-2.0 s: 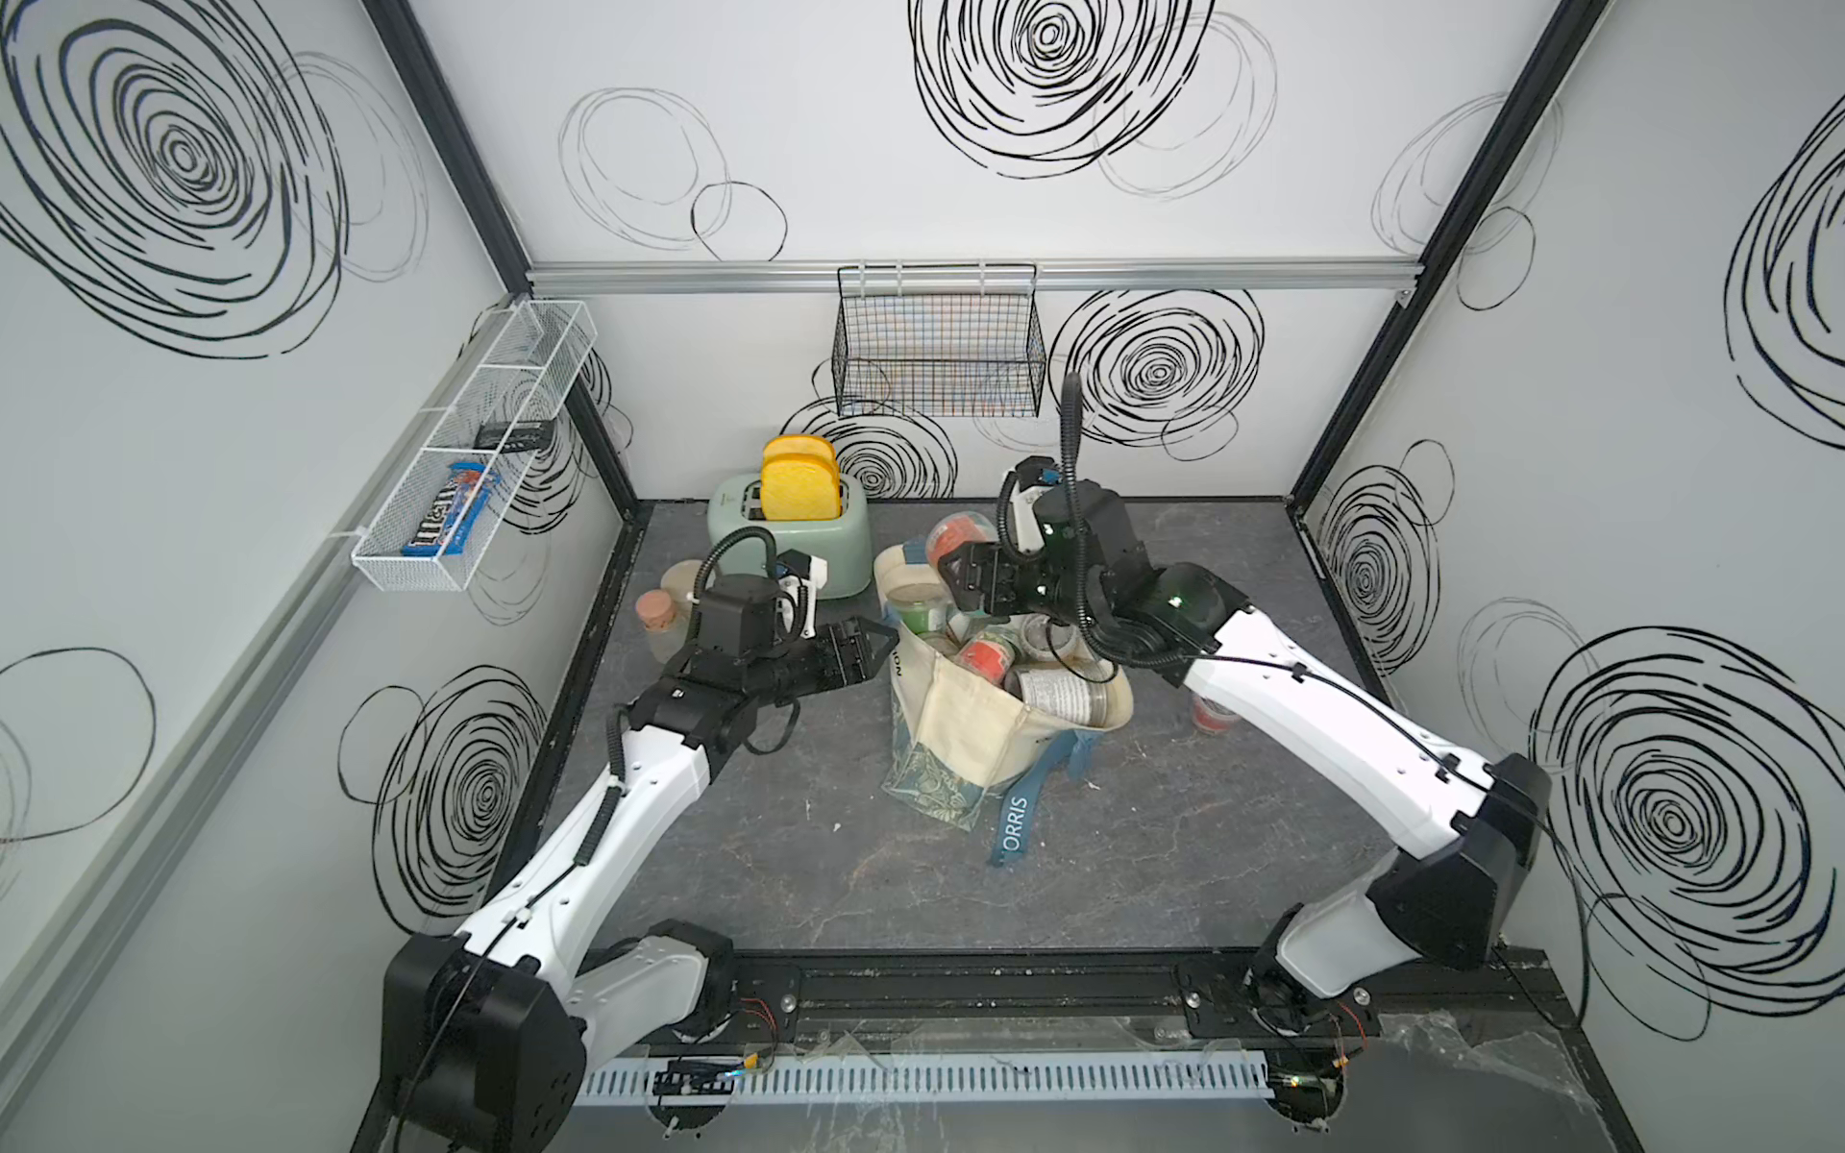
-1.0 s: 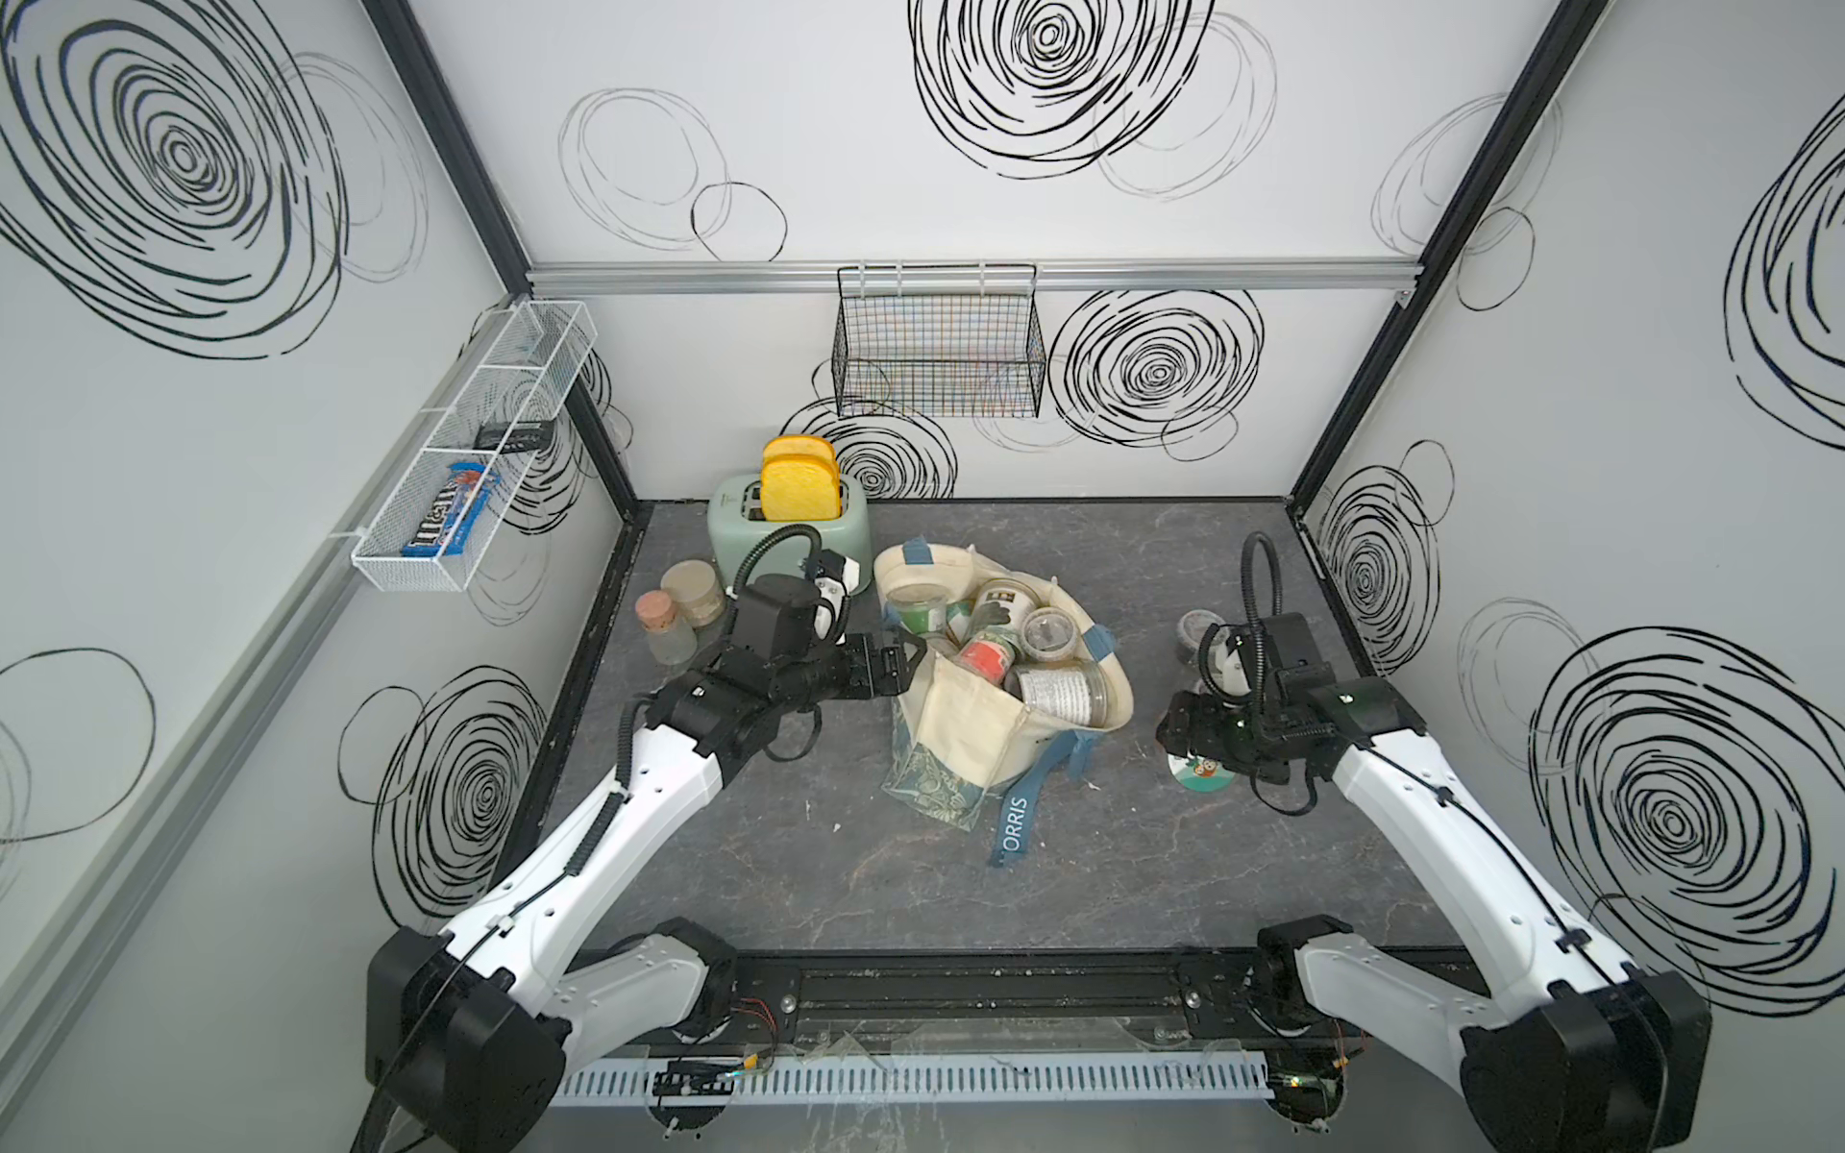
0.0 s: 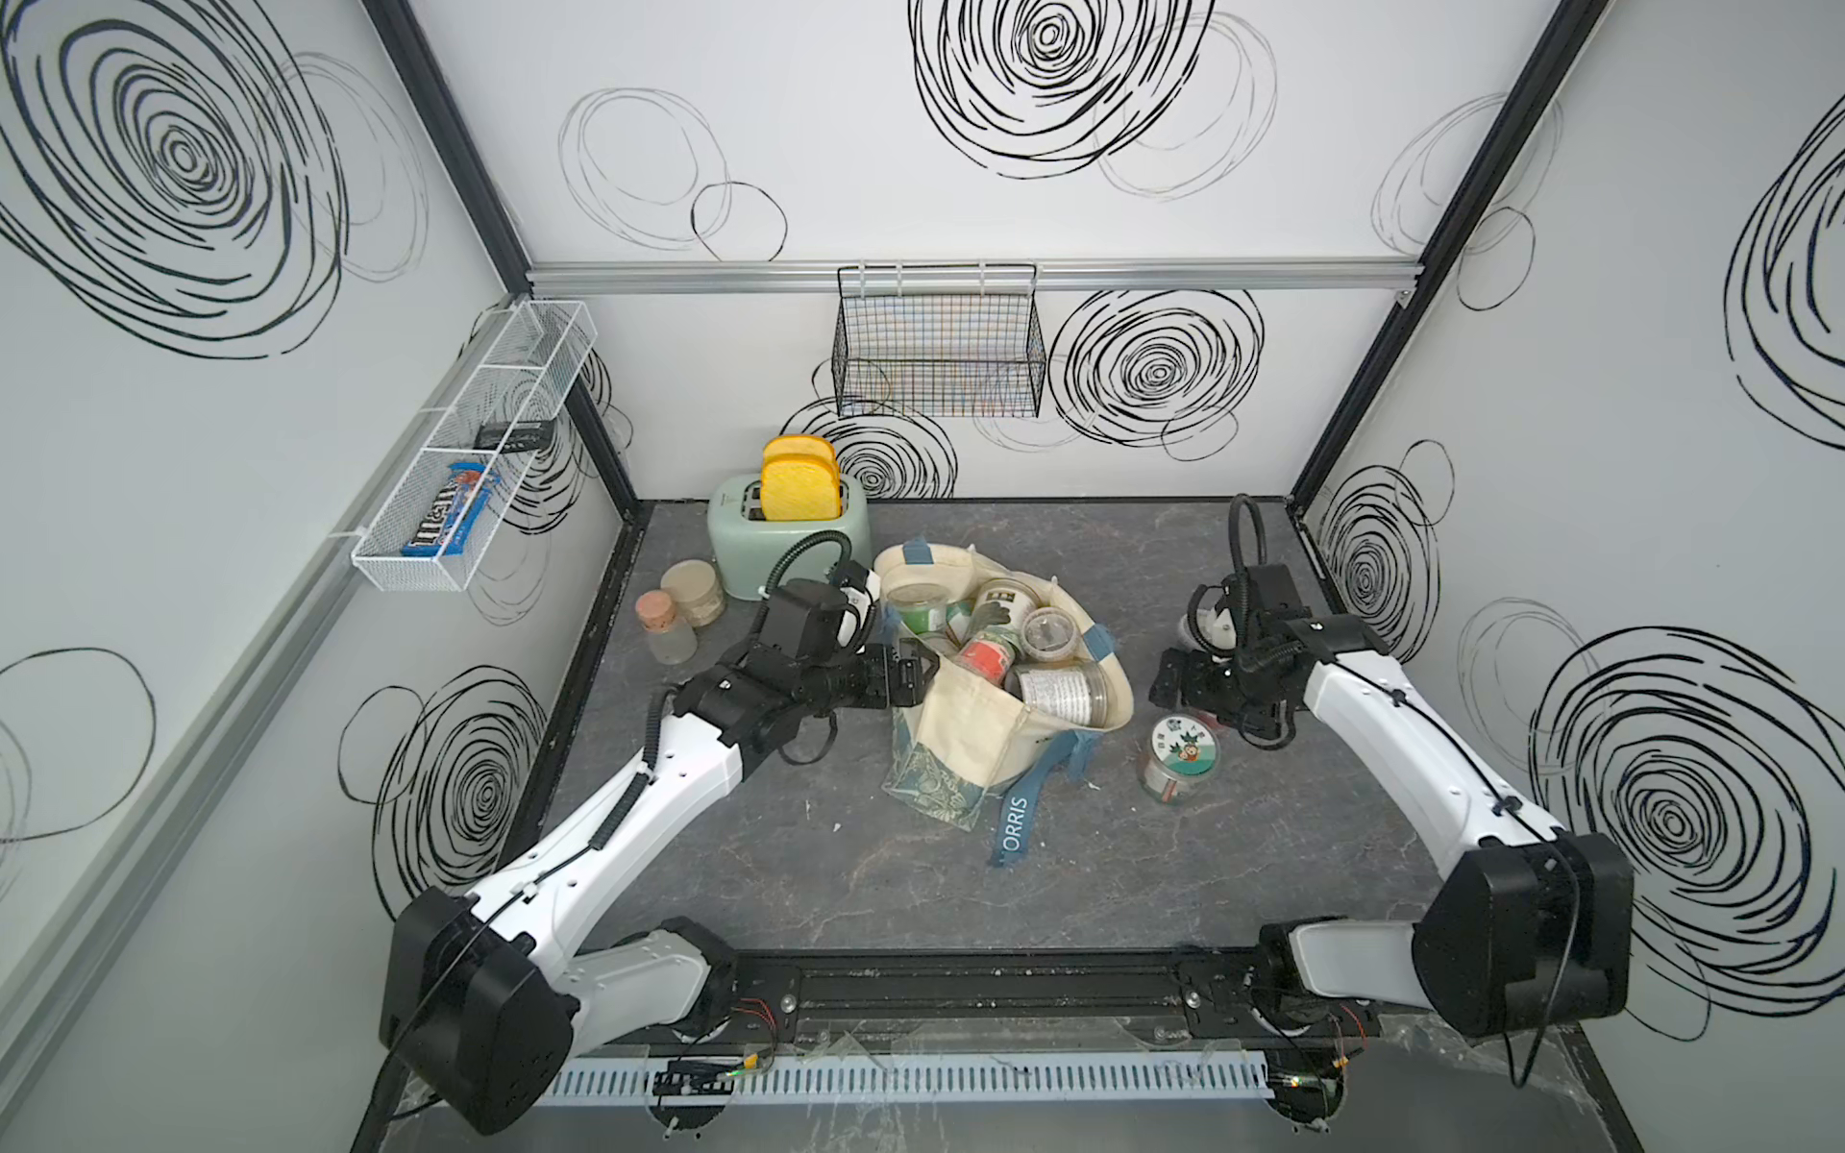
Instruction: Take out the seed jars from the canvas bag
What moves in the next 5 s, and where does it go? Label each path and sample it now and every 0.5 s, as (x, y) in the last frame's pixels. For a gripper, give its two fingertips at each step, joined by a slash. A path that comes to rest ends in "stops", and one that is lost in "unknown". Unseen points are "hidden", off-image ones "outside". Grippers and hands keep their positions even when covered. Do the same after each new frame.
small clear jar with red label: (986, 657) (986, 657) (982, 661) (974, 669) (974, 669) (972, 672) (966, 672) (966, 674) (970, 672) (976, 651) (1093, 588)
robot's left gripper: (881, 658)/(940, 660) (891, 643)/(946, 638) (895, 650)/(952, 645) (890, 654)/(948, 650) (881, 648)/(934, 643) (909, 641)/(913, 641) (909, 649)/(910, 649) (924, 662)/(925, 662) stops
robot's right gripper: (1149, 697)/(1221, 719) (1055, 650)/(1100, 650) (951, 755)/(985, 743) (952, 711)/(994, 694) (960, 674)/(1006, 657) (944, 672)/(995, 650) (934, 674)/(991, 646) (936, 679)/(1002, 647) (962, 682)/(1012, 664) (965, 667)/(1006, 657) (1084, 584)/(1118, 595)

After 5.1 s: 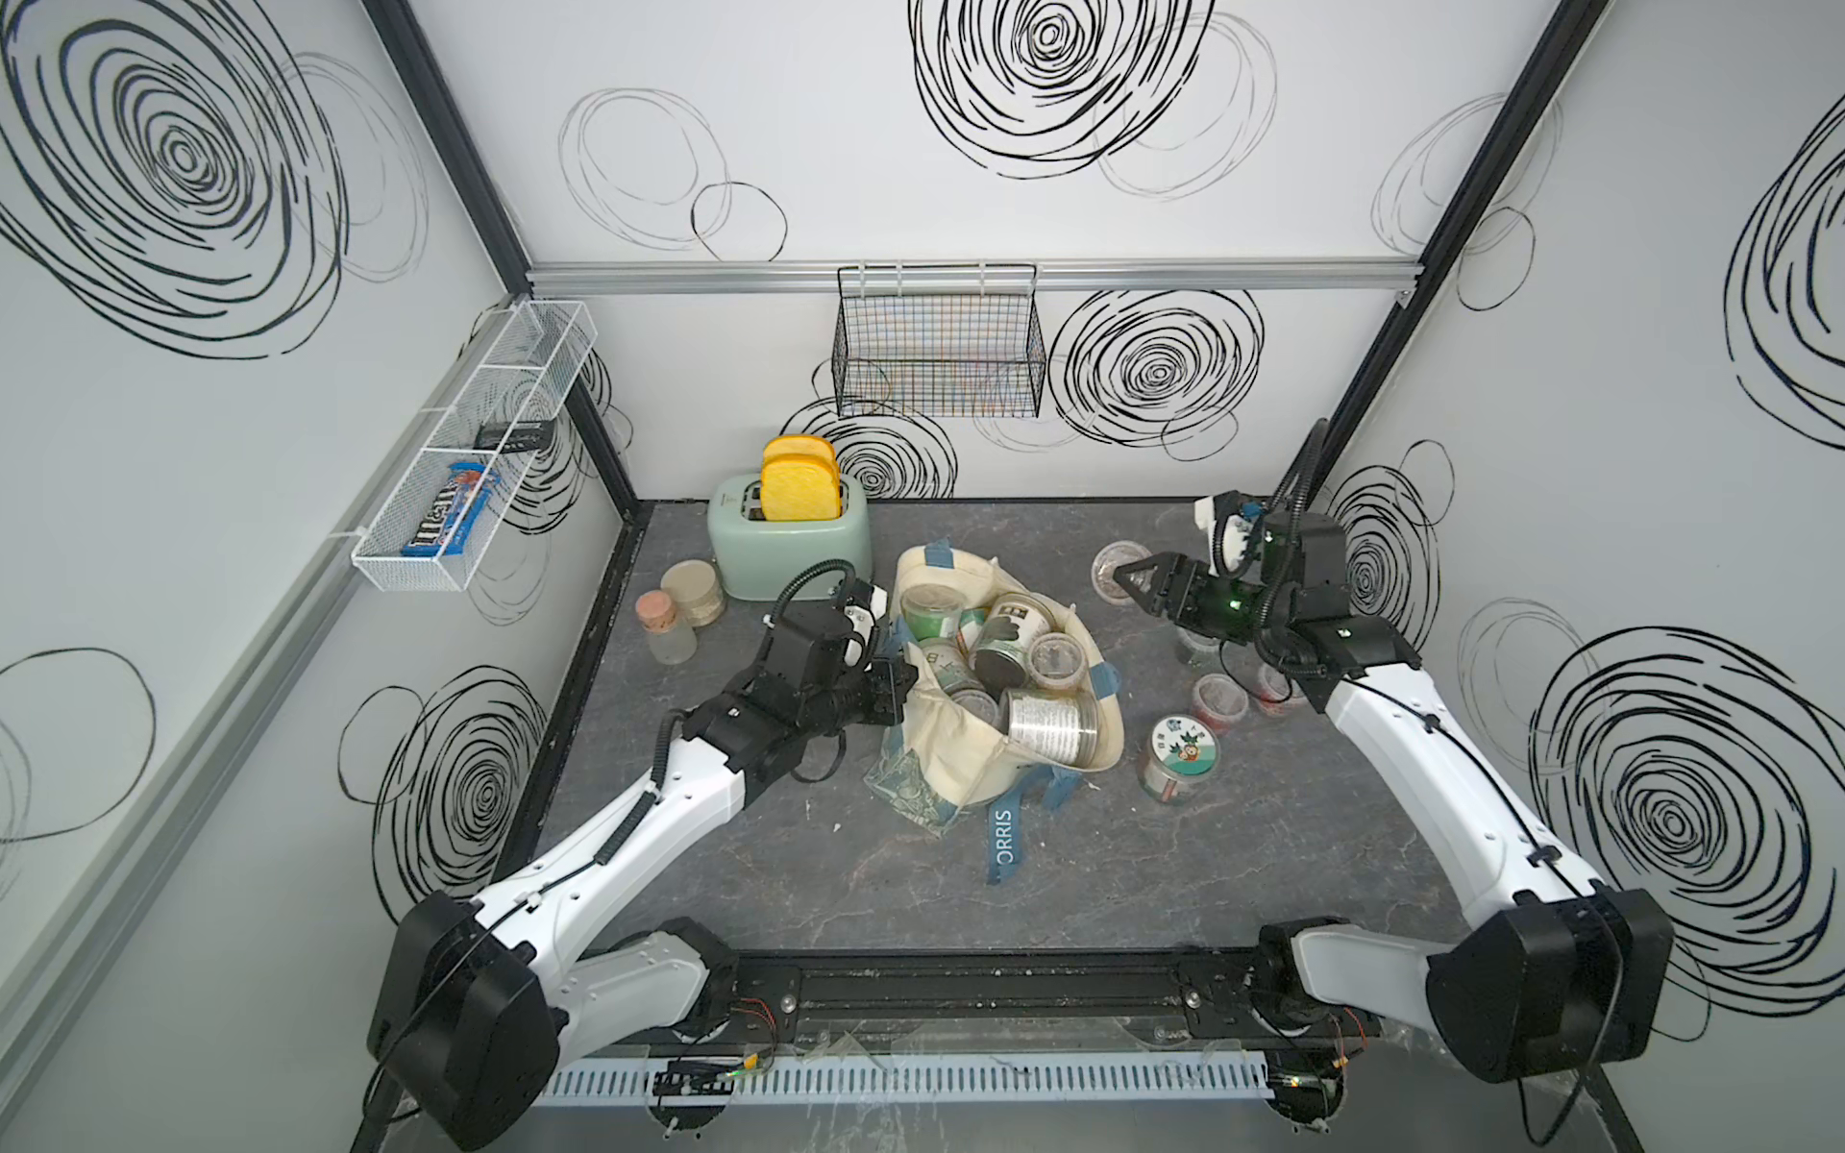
small clear jar with red label: (1121, 574) (1205, 562) (1237, 566) (1241, 573) (1248, 579) (1272, 586) (1293, 590) (1297, 588) hidden (1297, 588) (1297, 588)
robot's right gripper: (1113, 574)/(1146, 589) (1203, 560)/(1234, 589) (1230, 564)/(1257, 596) (1220, 559)/(1246, 591) (1239, 570)/(1270, 613) (1266, 583)/(1297, 632) (1271, 581)/(1295, 632) (1274, 528)/(1301, 578) (1124, 560)/(1173, 584) (1050, 682)/(1104, 675) (1061, 719)/(1124, 724)

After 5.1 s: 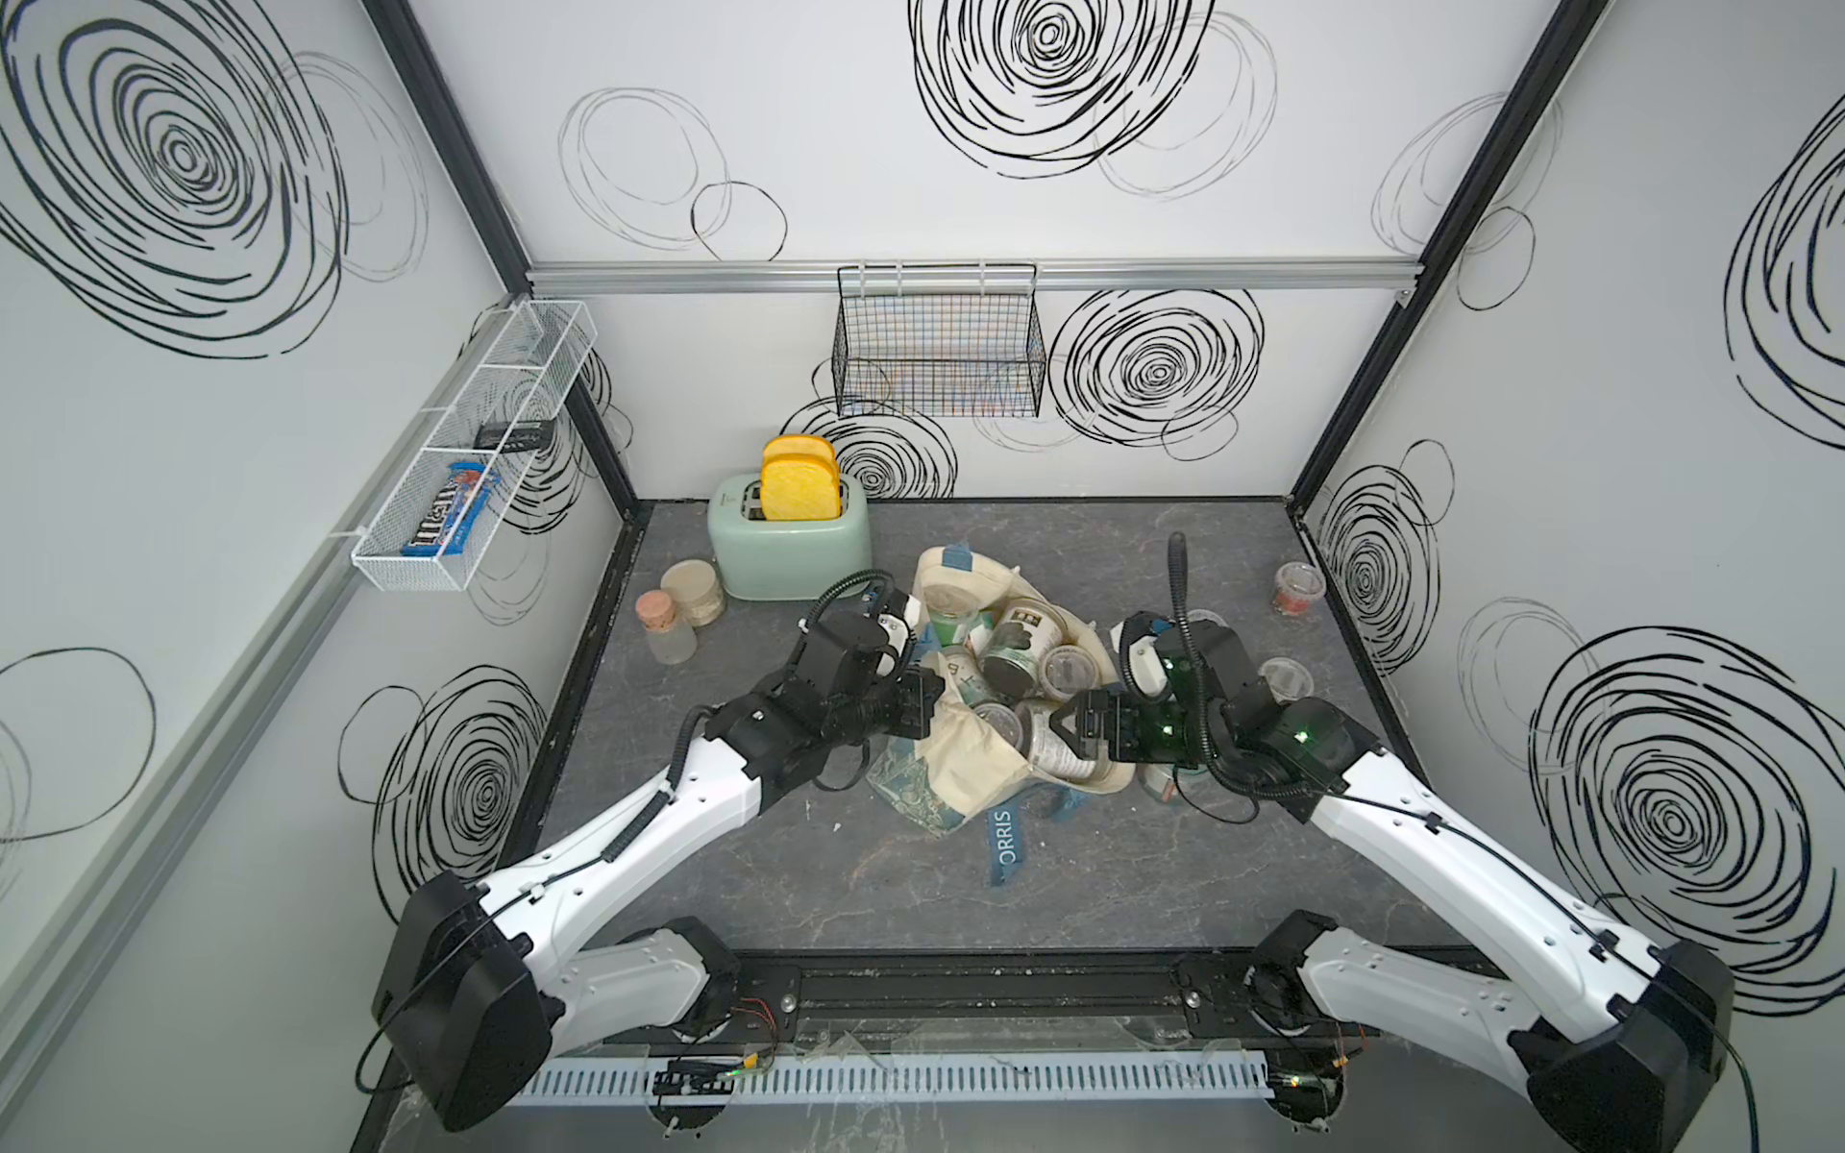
large jar with white and lime label: (1064, 741) (1064, 743) (1062, 744) (1059, 744) (1034, 726) (1000, 705) (1011, 713) (1018, 719) (1018, 722) (1019, 714) (1032, 685)
robot's right gripper: (1051, 723)/(1113, 727) (1036, 722)/(1105, 732) (1046, 727)/(1115, 738) (1053, 726)/(1108, 750) (1015, 698)/(1057, 728) (981, 624)/(1011, 652) (1004, 636)/(1044, 666) (1049, 664)/(1090, 714) (1005, 690)/(1045, 750) (1010, 677)/(1044, 732) (1022, 654)/(1061, 696)

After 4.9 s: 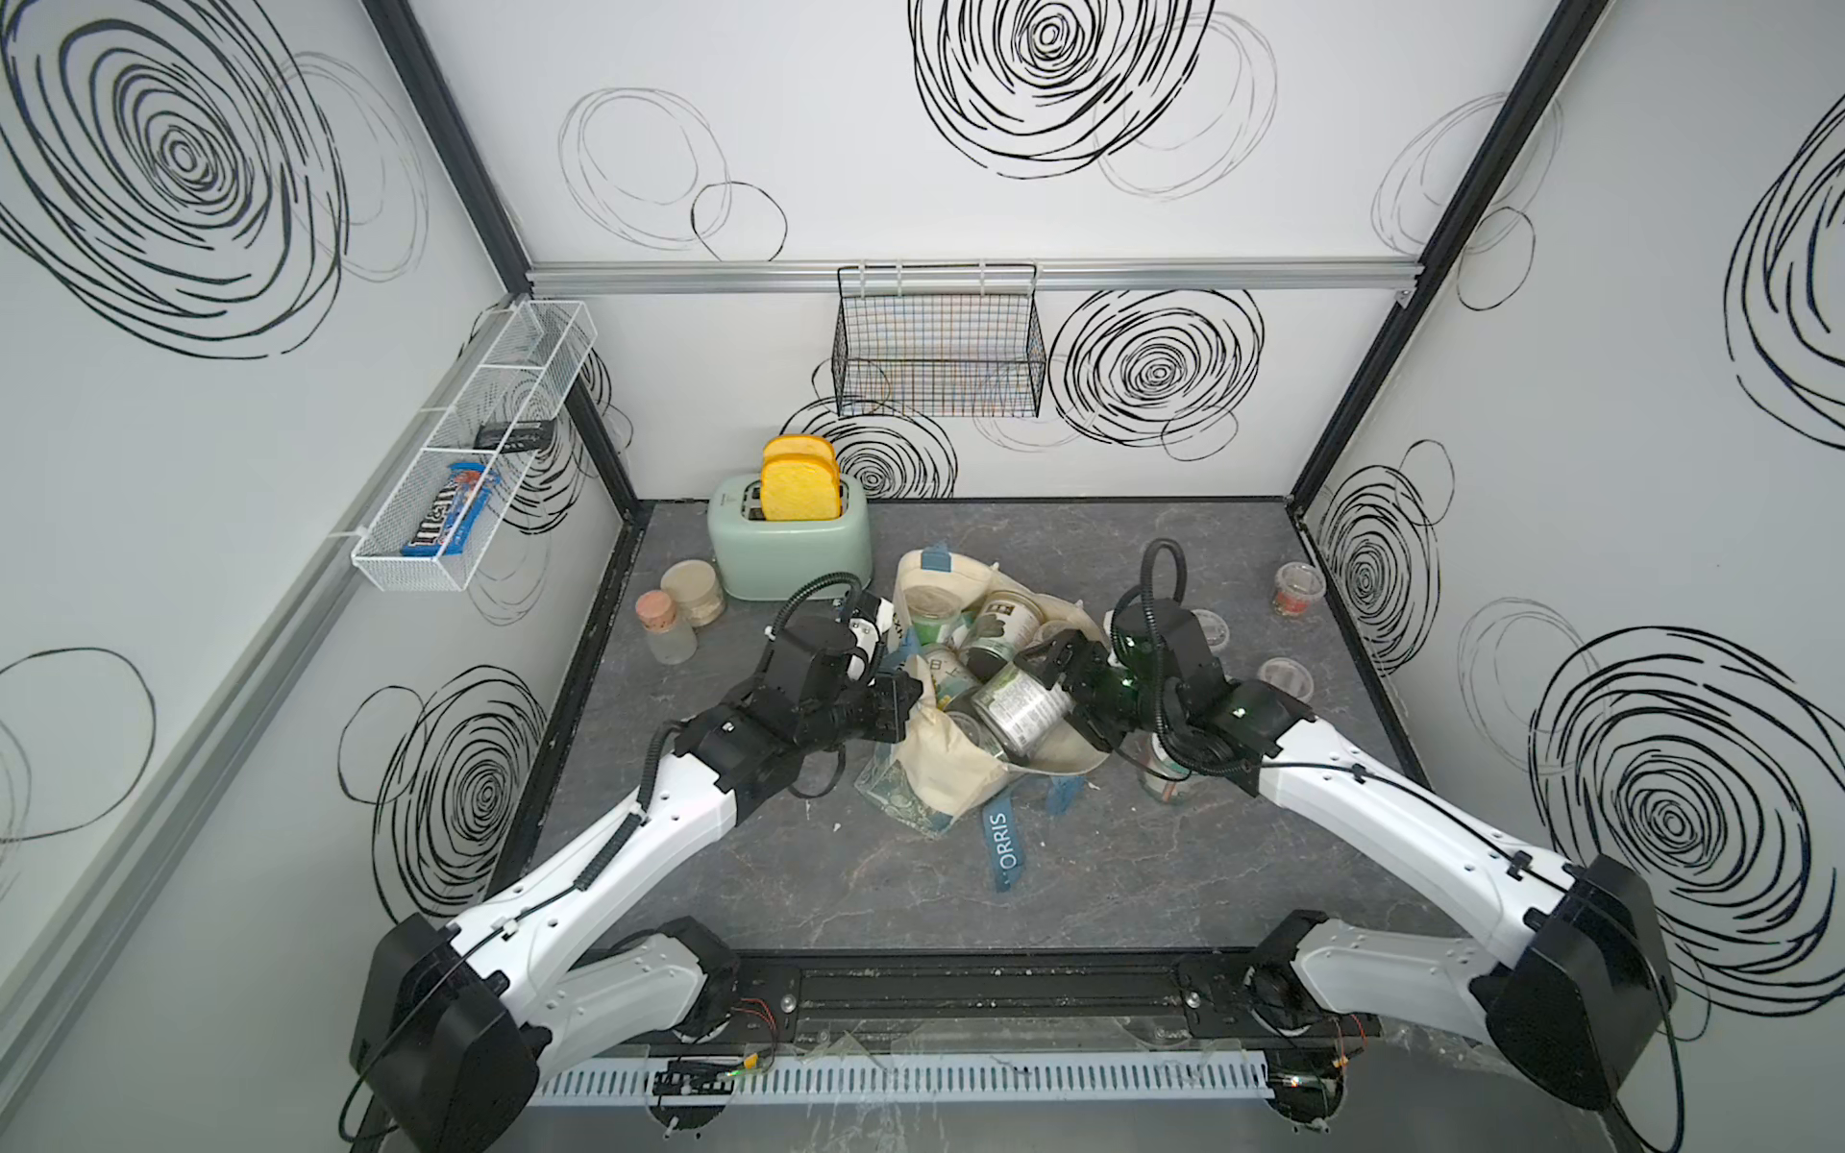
large jar with white and lime label: (1023, 700) (1064, 623) (1127, 576) (1176, 551) (1162, 542) (1143, 564) (1134, 577) stops
robot's right gripper: (1020, 658)/(1057, 704) (1058, 596)/(1103, 611) (1095, 571)/(1166, 550) (1142, 544)/(1222, 529) (1135, 531)/(1197, 536) (1125, 542)/(1180, 556) (1114, 551)/(1174, 568) (1137, 507)/(1206, 521) (1011, 621)/(1060, 625) (1001, 639)/(1053, 671) (977, 634)/(1029, 670)

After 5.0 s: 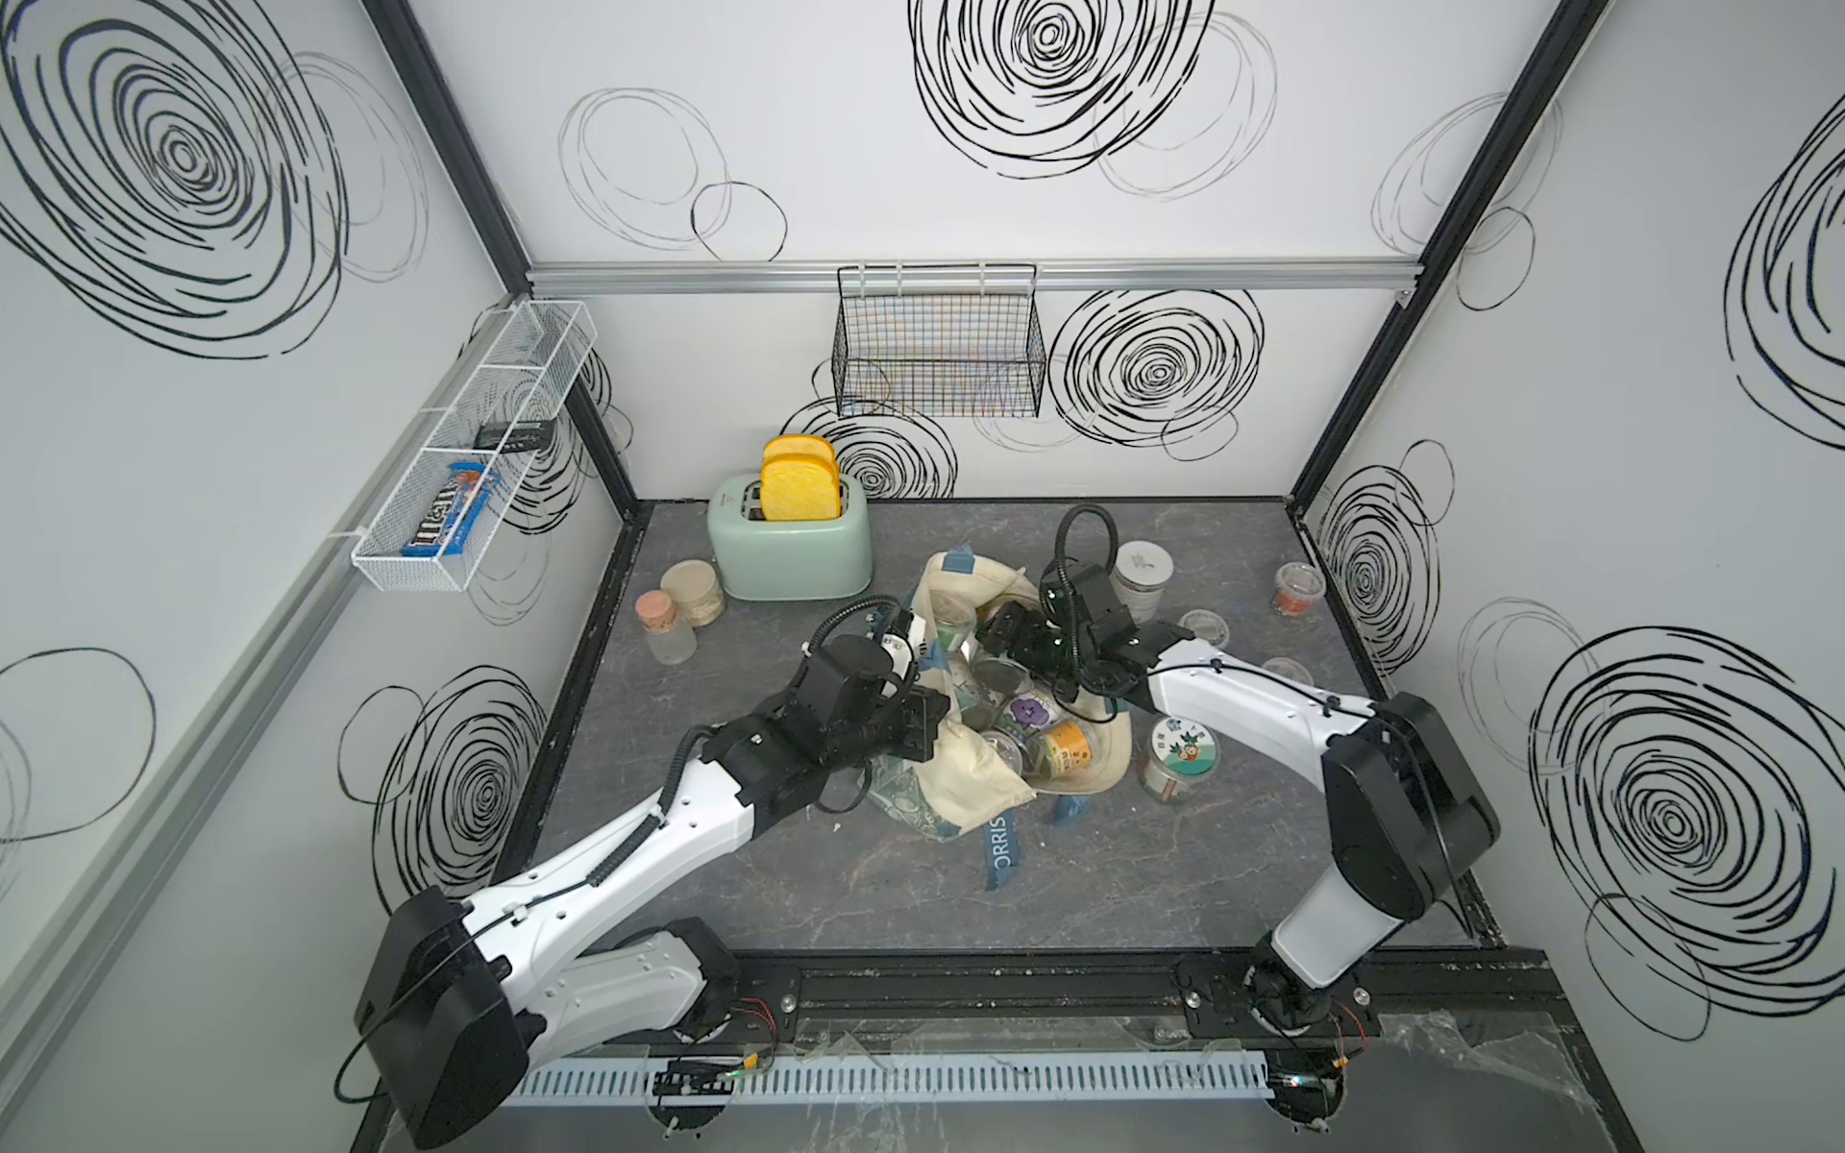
large jar with dark green and white label: (1006, 649) (1003, 646) (1012, 628) (1026, 620) (970, 668) (955, 685) (950, 691) (893, 662) (803, 654) (771, 660) (761, 666)
robot's left gripper: (953, 703)/(954, 703) (943, 695)/(943, 695) (912, 694)/(946, 698) (903, 653)/(953, 664) (933, 671)/(974, 687) (936, 681)/(976, 698) (937, 688)/(976, 705) (889, 654)/(929, 660) (757, 634)/(815, 616) (739, 651)/(796, 629) (736, 656)/(796, 632)
robot's right gripper: (977, 634)/(1029, 670) (972, 642)/(1017, 669) (982, 642)/(1029, 640) (995, 652)/(1042, 610) (944, 727)/(981, 664) (928, 746)/(962, 680) (924, 756)/(957, 689) (923, 735)/(969, 660) (1006, 676)/(1067, 630) (1062, 682)/(1119, 658) (1071, 689)/(1126, 665)

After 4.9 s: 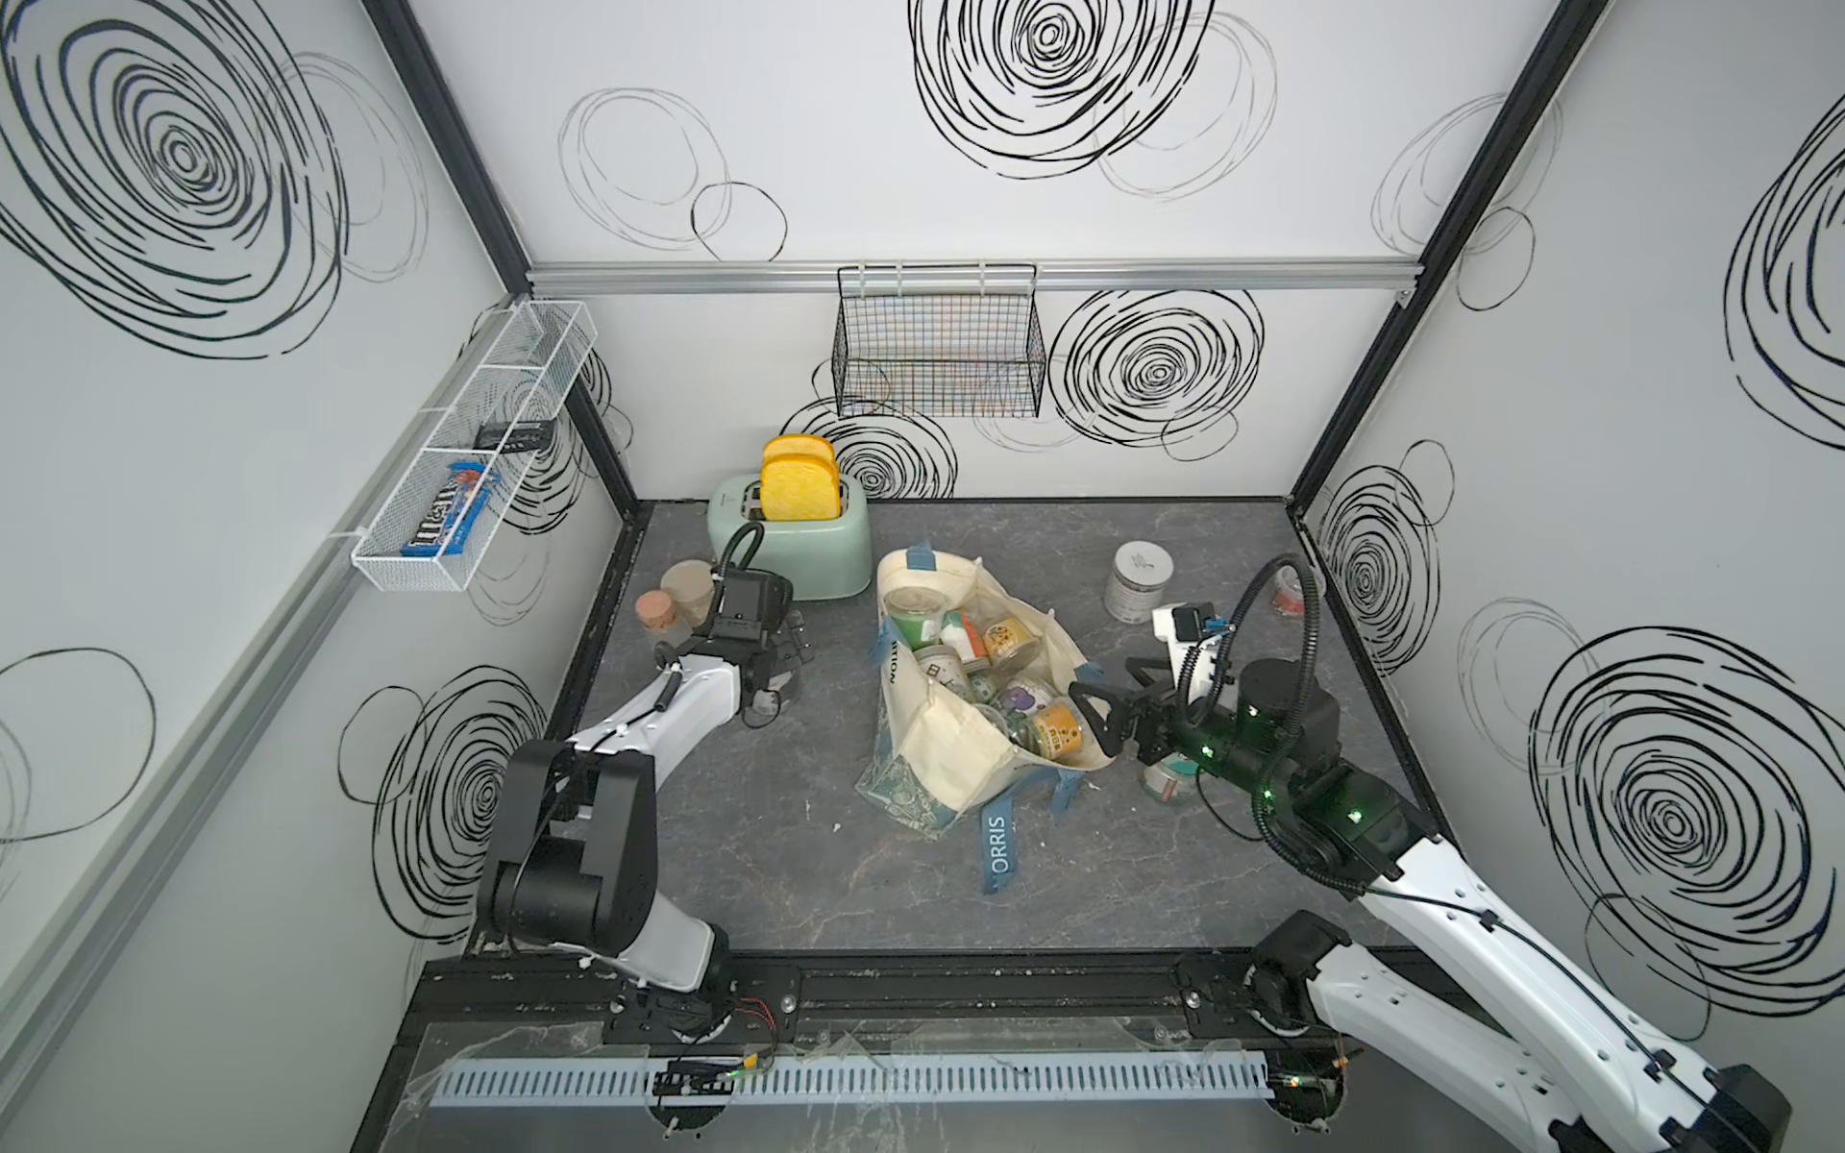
clear seed jar with green label: (917, 614) (917, 614) (917, 614) (934, 619) (935, 620) (934, 620) (936, 618) (947, 602) (959, 593) (890, 676) (787, 799)
robot's left gripper: (735, 654)/(796, 630) (712, 591)/(778, 565) (866, 615)/(934, 614) (888, 683)/(947, 691) (887, 693)/(943, 702) (881, 692)/(937, 700) (870, 690)/(925, 696) (864, 688)/(919, 692) (844, 681)/(906, 680) (699, 603)/(760, 577) (696, 542)/(746, 512)
robot's right gripper: (1070, 688)/(1125, 664) (1062, 690)/(1112, 669) (989, 723)/(1003, 718) (958, 760)/(977, 746) (956, 640)/(996, 631) (909, 618)/(961, 608) (902, 618)/(947, 612) (925, 598)/(967, 592) (938, 602)/(981, 585) (865, 695)/(906, 644) (765, 833)/(797, 771)

